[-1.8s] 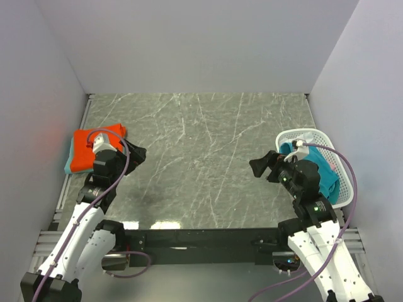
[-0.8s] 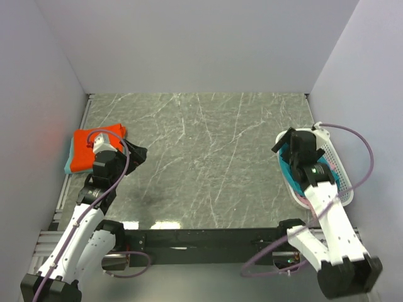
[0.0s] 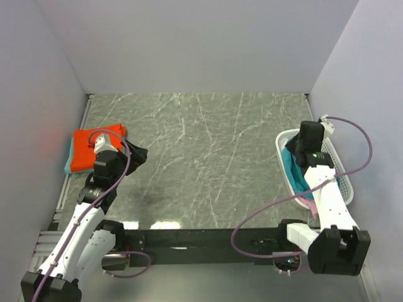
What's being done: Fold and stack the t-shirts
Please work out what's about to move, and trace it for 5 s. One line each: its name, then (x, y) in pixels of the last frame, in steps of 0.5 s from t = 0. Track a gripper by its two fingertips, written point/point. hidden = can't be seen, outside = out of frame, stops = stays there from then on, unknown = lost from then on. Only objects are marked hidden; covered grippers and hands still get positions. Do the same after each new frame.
teal t-shirt: (307, 170) (301, 157) (266, 149) (225, 149) (208, 170) (212, 182) (218, 187) (217, 187) (212, 187) (209, 187) (207, 170)
robot's left gripper: (130, 161)/(146, 150) (130, 161)/(145, 150) (130, 162)/(145, 150) (130, 166)/(145, 153) (130, 177)/(143, 161) (142, 195)/(155, 180) (161, 196)/(174, 187) (166, 188)/(167, 187) (152, 188)/(152, 188) (150, 187)/(150, 187) (147, 186)/(147, 186)
robot's right gripper: (293, 144)/(293, 144) (301, 121)/(301, 121) (284, 91)/(284, 91) (222, 115)/(222, 115) (227, 119)/(227, 119) (241, 148)/(259, 153) (233, 163)/(251, 166) (231, 163)/(249, 164) (210, 142)/(226, 138) (203, 151)/(217, 146) (209, 154)/(209, 154)

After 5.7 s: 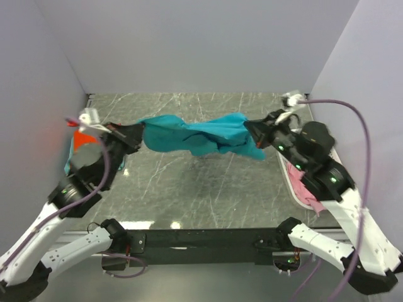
teal t-shirt: (201, 135) (210, 175) (187, 180) (179, 181) (179, 181) (182, 176) (187, 164) (184, 166) (186, 166) stops
robot's left gripper: (144, 123)/(144, 123) (135, 120)/(135, 120) (137, 113)/(137, 113) (133, 137)/(151, 124) (148, 185)/(167, 174) (151, 173)/(169, 162) (155, 151)/(172, 142) (146, 151)/(164, 141) (149, 180)/(168, 171) (141, 190)/(159, 179) (140, 190)/(158, 178)
robot's right gripper: (245, 121)/(245, 121) (271, 143)/(271, 143) (224, 129)/(225, 129) (217, 136)/(234, 137) (226, 170)/(242, 171) (237, 180)/(238, 180) (237, 203)/(237, 203) (222, 209)/(237, 204) (208, 163)/(219, 162) (211, 166)/(220, 165) (217, 166)/(217, 166)

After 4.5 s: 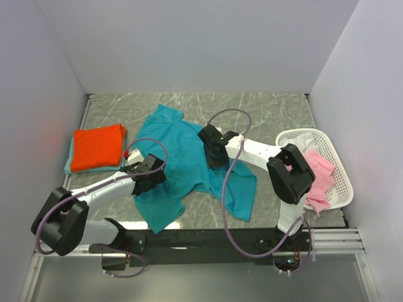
teal t-shirt: (186, 165) (187, 164) (189, 161) (188, 161) (186, 160) (193, 157) (194, 160) (194, 160) (194, 160) (193, 160) (190, 161)
robot's left gripper: (140, 190)/(159, 179) (140, 190)/(158, 178) (139, 190)/(157, 177) (133, 190)/(150, 176) (128, 188)/(145, 174) (126, 189)/(143, 175) (129, 183)/(147, 169) (144, 150)/(161, 138) (159, 144)/(176, 135) (160, 135)/(176, 127) (152, 133)/(169, 124)
robot's right gripper: (212, 167)/(220, 166) (218, 165)/(218, 165) (228, 151)/(228, 151) (226, 154)/(226, 154) (234, 143)/(234, 143) (254, 114)/(254, 114) (255, 111)/(269, 111) (227, 156)/(245, 156) (220, 177)/(238, 177) (222, 182)/(240, 183) (227, 192)/(245, 195)

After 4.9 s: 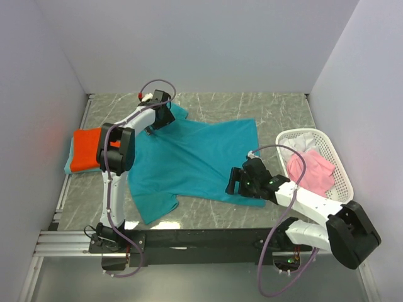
teal t-shirt: (190, 161) (190, 161) (190, 161) (191, 161) (191, 159) (192, 151) stops
robot's left gripper: (152, 133)/(168, 124) (151, 130)/(169, 122) (155, 126)/(173, 118) (156, 131)/(173, 124) (157, 127)/(174, 120) (158, 122)/(175, 115) (158, 120)/(174, 112) (153, 145)/(172, 134) (146, 207)/(165, 194) (144, 214)/(159, 200) (147, 204)/(152, 199)
robot's right gripper: (226, 191)/(244, 194) (228, 168)/(247, 171) (228, 125)/(247, 130) (223, 136)/(241, 139) (228, 132)/(245, 136) (228, 122)/(244, 128) (230, 117)/(247, 122) (227, 134)/(247, 136) (237, 149)/(257, 154) (235, 150)/(254, 155) (235, 154)/(254, 159)

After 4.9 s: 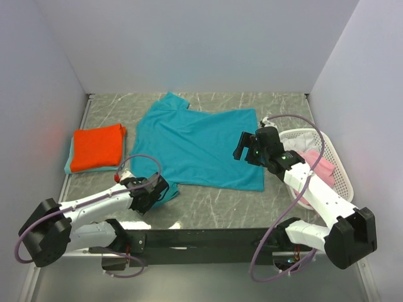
teal t-shirt: (192, 149) (192, 149) (192, 149) (192, 149) (192, 151) (193, 155) (194, 153) (194, 149) (195, 144) (195, 142) (195, 141)
robot's left gripper: (145, 208)/(154, 198) (151, 199)/(151, 199) (153, 198)/(153, 198) (152, 198)/(152, 198) (150, 202)/(150, 202) (151, 207)/(151, 207) (158, 190)/(158, 190) (155, 167)/(155, 167) (153, 150)/(154, 150) (153, 139)/(153, 139) (154, 134)/(154, 133)
robot's right gripper: (235, 153)/(254, 158) (235, 170)/(255, 174) (241, 187)/(260, 193) (253, 184)/(264, 190) (256, 188)/(257, 189) (256, 196)/(256, 196) (256, 188)/(257, 188) (255, 170)/(255, 170) (257, 158)/(257, 158) (257, 155)/(257, 155) (257, 154)/(257, 154)

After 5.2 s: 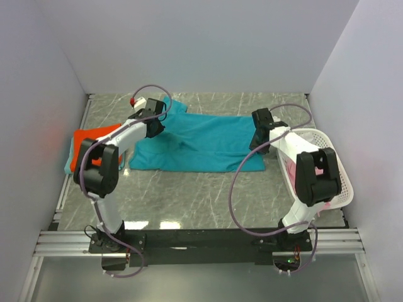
teal t-shirt: (195, 140) (195, 140) (195, 140) (195, 140) (193, 142) (194, 145) (199, 161) (200, 170) (200, 171) (200, 171) (197, 178)
robot's left gripper: (154, 132)/(157, 130) (146, 141)/(163, 129) (147, 158)/(163, 146) (144, 162)/(159, 150) (143, 164)/(159, 151) (141, 169)/(156, 155) (142, 186)/(155, 170) (141, 193)/(156, 176) (149, 184)/(165, 170) (144, 185)/(158, 169) (138, 197)/(152, 180)
robot's right gripper: (254, 150)/(259, 152) (237, 146)/(253, 151) (229, 152)/(245, 155) (232, 140)/(248, 145) (232, 154)/(249, 159) (233, 161)/(248, 167) (240, 180)/(255, 187) (244, 176)/(261, 183) (244, 177)/(261, 183) (245, 174)/(262, 181) (242, 187)/(259, 194)

